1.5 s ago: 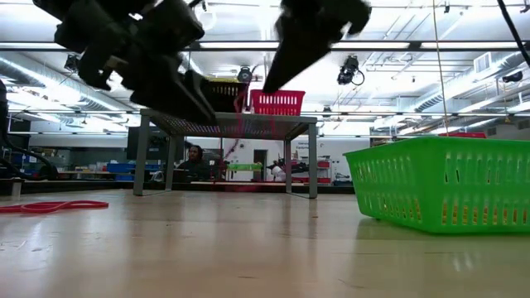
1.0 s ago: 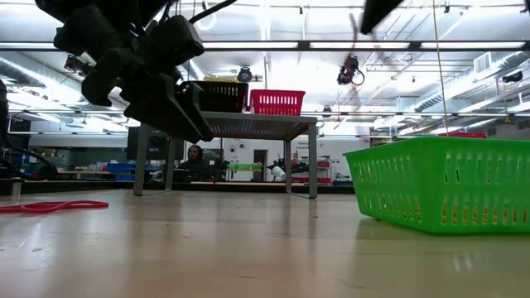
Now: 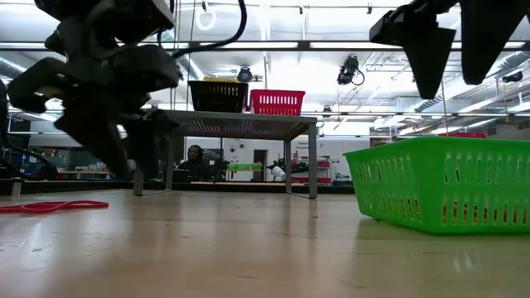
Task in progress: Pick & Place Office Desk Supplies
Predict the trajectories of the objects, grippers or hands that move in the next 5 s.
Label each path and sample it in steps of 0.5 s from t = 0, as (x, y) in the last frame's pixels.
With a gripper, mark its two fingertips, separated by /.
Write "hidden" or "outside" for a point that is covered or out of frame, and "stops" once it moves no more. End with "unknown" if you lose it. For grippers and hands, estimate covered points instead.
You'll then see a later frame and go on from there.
red rubber band: (51, 207) (53, 206) (54, 205) (65, 207) (159, 188) (211, 161) (245, 129) (256, 117) (260, 109) (270, 93) (365, 78)
left gripper: (126, 177)/(152, 178) (103, 191)/(133, 191) (80, 205)/(115, 204) (107, 207)/(113, 206) (205, 149)/(211, 147) (241, 105)/(246, 101) (264, 62)/(268, 57) (272, 44)/(275, 39) (250, 66)/(258, 62) (216, 104)/(232, 101) (188, 137)/(209, 132)
right gripper: (427, 99)/(473, 84) (426, 99)/(469, 84) (424, 99)/(465, 84) (420, 98)/(460, 84) (312, 58)/(319, 56) (256, 104)/(263, 114) (249, 87)/(254, 95) (247, 84)/(251, 91) (254, 80)/(258, 87) (263, 68)/(267, 75) (353, 64)/(357, 68)

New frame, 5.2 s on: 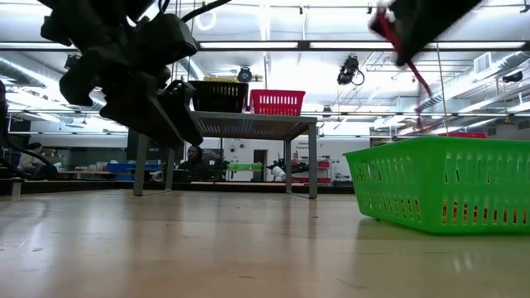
red rubber band: (412, 73) (435, 97) (441, 112) (431, 136) (427, 139) (426, 120) (422, 99) (418, 89) hidden hidden hidden
left gripper: (178, 149)/(200, 144) (170, 148)/(195, 145) (155, 144)/(186, 147) (146, 141)/(180, 149) (143, 139)/(178, 149) (142, 138)/(176, 150) (142, 138)/(176, 150) (140, 138)/(175, 150) (134, 137)/(171, 151) (80, 170)/(102, 172) (13, 211)/(17, 198)
right gripper: (397, 64)/(402, 65) (428, 105)/(461, 89) (436, 124)/(481, 106) (427, 141)/(468, 138) (415, 135)/(453, 145) (406, 107)/(441, 126) (397, 68)/(426, 93) (390, 46)/(413, 75) (394, 75)/(422, 100) (392, 78)/(419, 102) (389, 75)/(412, 99)

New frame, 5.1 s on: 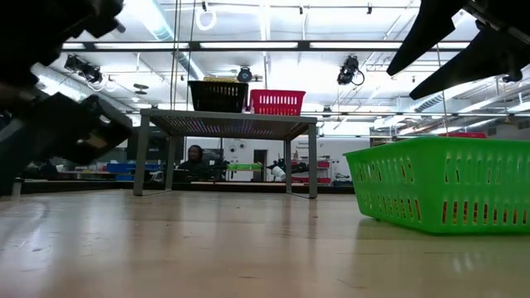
red rubber band: hidden hidden hidden hidden hidden hidden hidden (7, 257) (5, 257) (10, 252) (15, 246)
left gripper: (0, 219)/(0, 203) (0, 229)/(0, 212) (4, 235)/(6, 222) (20, 231)/(27, 230) (11, 229)/(15, 228) (2, 228)/(2, 226) (80, 211)/(86, 209) (161, 209)/(182, 189) (54, 149)/(97, 155) (27, 201)/(48, 199) (0, 252)/(0, 244)
right gripper: (388, 74)/(411, 99) (387, 73)/(409, 97) (386, 70)/(407, 95) (383, 65)/(403, 90) stops

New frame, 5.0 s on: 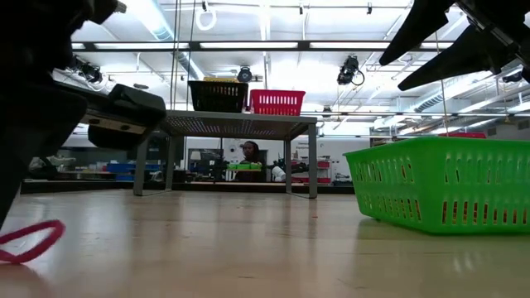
red rubber band: (15, 246) (114, 218) (196, 174) (267, 120) (277, 105) (293, 93) (331, 92) (369, 91) (392, 91) hidden hidden
left gripper: (0, 252)/(0, 244) (147, 195)/(152, 190) (230, 125)/(236, 119) (270, 46)/(274, 38) (279, 25)/(283, 18) (284, 14)/(288, 8) (274, 43)/(281, 37) (263, 71)/(274, 66) (264, 89)/(282, 83) (283, 89)/(311, 81) (310, 114)/(344, 97)
right gripper: (380, 65)/(399, 89) (368, 66)/(387, 86) (333, 64)/(344, 80) (283, 58)/(281, 71) (267, 50)/(268, 60) (261, 43)/(265, 50) (296, 43)/(300, 48) (330, 42)/(334, 47) (367, 60)/(380, 60) (408, 103)/(443, 97) (442, 132)/(486, 123)

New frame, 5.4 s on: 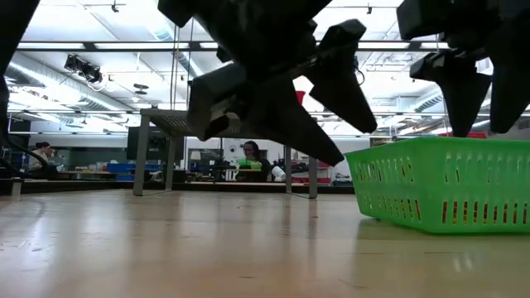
green plastic basket: (449, 185) (449, 185) (441, 183) (427, 180) (395, 173) (377, 171) (365, 174) (361, 176) (359, 176) (358, 175) (345, 166)
left gripper: (341, 163)/(373, 131) (355, 169)/(387, 133) (364, 190)/(380, 169) (364, 208)/(369, 197) (340, 208)/(347, 198) (328, 209)/(333, 199) (319, 207)/(325, 198) (318, 206)/(324, 197) (318, 204)/(324, 196) (320, 203)/(325, 194) (316, 192)/(320, 183)
right gripper: (460, 139)/(499, 132) (485, 141)/(524, 138) (486, 141)/(525, 138) (479, 139)/(517, 137) (457, 133)/(494, 132) outside (426, 16)/(434, 47) (399, 42)/(423, 31) (414, 59)/(434, 49) (412, 65)/(424, 57) (412, 72)/(422, 64)

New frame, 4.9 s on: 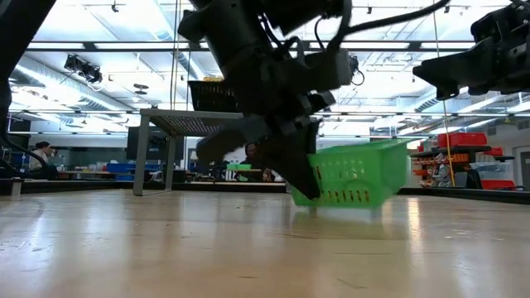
green plastic basket: (349, 173) (332, 137) (325, 96) (324, 19) (309, 1) (297, 6) (263, 23) (208, 55) (159, 75) (136, 82) (135, 86)
left gripper: (316, 199)/(321, 190) (313, 163)/(317, 155) (307, 118)/(312, 110) outside outside outside outside (197, 58)/(201, 51) (143, 79)/(149, 73) (119, 88)/(125, 82) (122, 97)/(127, 91)

